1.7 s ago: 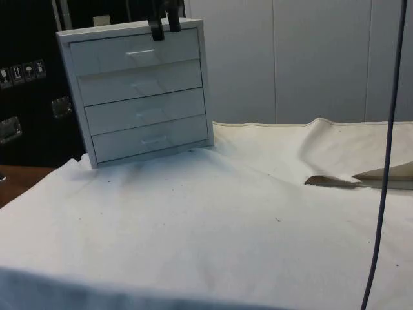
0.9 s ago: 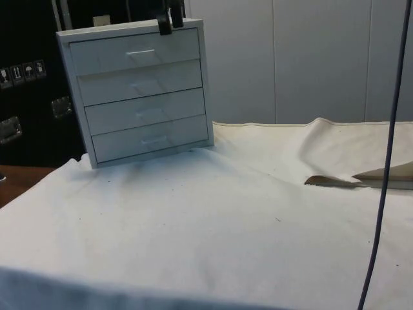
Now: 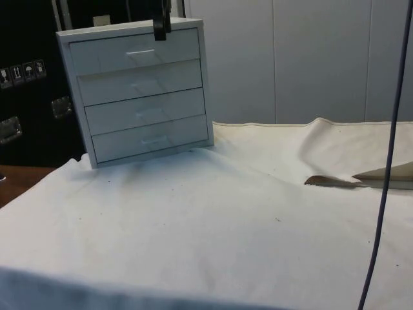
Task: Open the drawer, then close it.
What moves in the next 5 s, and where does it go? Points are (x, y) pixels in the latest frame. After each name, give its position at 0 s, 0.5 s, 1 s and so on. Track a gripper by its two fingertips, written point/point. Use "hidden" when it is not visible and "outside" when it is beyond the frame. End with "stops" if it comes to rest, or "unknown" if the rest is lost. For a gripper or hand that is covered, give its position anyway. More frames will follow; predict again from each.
robot gripper: (161, 39)/(166, 32) (159, 47)/(161, 38) (157, 55)/(155, 43) (155, 60)/(150, 47) (153, 63)/(145, 48) (152, 65)/(142, 48) (152, 65)/(141, 46) (153, 65)/(140, 45) (152, 69)/(140, 47) (151, 72)/(139, 49) (151, 75)/(139, 51)

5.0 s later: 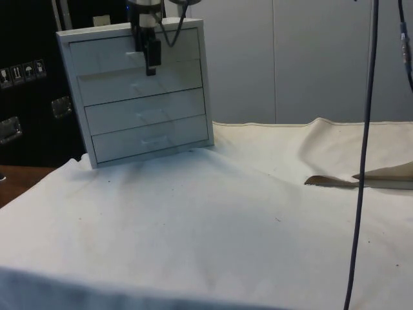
white drawer with handle: (136, 51) (136, 51) (137, 51) (138, 52) (141, 56) (144, 58) (147, 61) (148, 66) (147, 72) stops
robot gripper: (151, 75)/(139, 51) (150, 71)/(141, 53) (148, 67)/(143, 54) (148, 64)/(145, 56) (152, 69)/(149, 60) (156, 72)/(153, 64) (160, 77)/(157, 68) (164, 83)/(156, 65) (168, 89)/(152, 58) (176, 112)/(159, 78) (171, 113)/(162, 95)

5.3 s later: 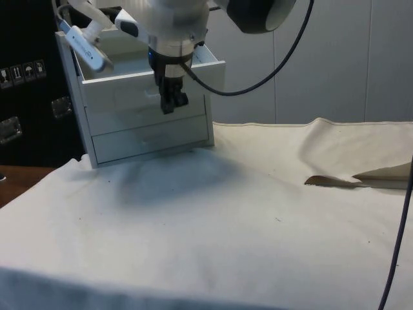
white drawer with handle: (147, 72) (147, 72) (147, 72) (147, 69) (146, 66) (145, 60) (143, 56) (140, 53) (138, 52) stops
robot gripper: (168, 113)/(165, 105) (165, 104)/(163, 99) (163, 96)/(162, 92) (162, 85)/(161, 82) (161, 74)/(159, 71) (160, 67)/(158, 63) (159, 61)/(155, 56) (155, 59)/(151, 54) (150, 59)/(146, 53) stops

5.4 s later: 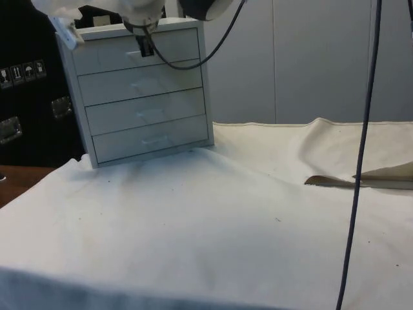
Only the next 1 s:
robot gripper: (147, 56)/(145, 51) (153, 56)/(150, 50) (157, 58)/(154, 52)

